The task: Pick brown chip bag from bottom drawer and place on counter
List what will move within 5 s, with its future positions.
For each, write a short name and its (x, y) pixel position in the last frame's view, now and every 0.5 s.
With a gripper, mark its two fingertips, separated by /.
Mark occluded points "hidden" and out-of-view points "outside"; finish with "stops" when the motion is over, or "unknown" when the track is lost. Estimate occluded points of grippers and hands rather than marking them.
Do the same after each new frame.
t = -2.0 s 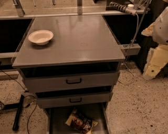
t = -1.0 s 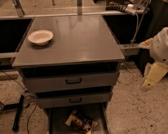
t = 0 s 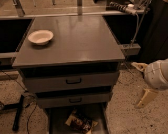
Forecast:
robot gripper with yellow fingers: (132, 64)/(136, 107) (130, 67)/(134, 109) (125, 74)/(127, 114) (120, 83)/(119, 119) (119, 89)/(114, 121) (118, 91)/(112, 123) (114, 98)/(108, 128) (108, 105)/(104, 133) (105, 109)/(103, 133) (100, 112)/(99, 133) (96, 115)/(94, 133)

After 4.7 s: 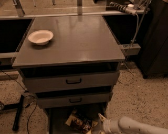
robot gripper with yellow fingers: (98, 114)/(97, 133) (95, 116)/(92, 133) (91, 115)/(88, 133) (88, 114)/(86, 133) (86, 113)/(84, 133) (84, 116)/(82, 130) (83, 118)/(82, 128) (83, 120)/(82, 127) (83, 121)/(82, 127) (83, 120)/(82, 126) (83, 118)/(83, 124)

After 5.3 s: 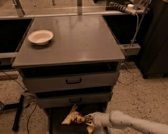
brown chip bag: (80, 119) (85, 116) (89, 113) (89, 111) (90, 108) (90, 102) (89, 95) (89, 92) (88, 80) (90, 62) (91, 55)
robot gripper with yellow fingers: (84, 117)/(85, 122) (90, 114)/(90, 120) (93, 111)/(94, 117) (94, 109)/(95, 115) (95, 105)/(96, 111) (95, 98)/(97, 105) (94, 91)/(97, 99) (94, 88)/(96, 96) (92, 75)/(96, 83) (96, 57)/(99, 66) (98, 50)/(101, 59)

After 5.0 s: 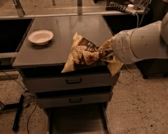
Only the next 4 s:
brown chip bag: (91, 55) (93, 44) (94, 38) (95, 37) (92, 37) (88, 36) (86, 36) (86, 37) (86, 37)
robot gripper with yellow fingers: (98, 50)/(101, 59) (100, 39)/(103, 48) (101, 34)/(103, 42) (102, 32)/(103, 40) (99, 32)/(99, 39) (93, 30)/(93, 37) (91, 29)/(91, 36) (90, 28)/(91, 38) (89, 27)/(91, 40)

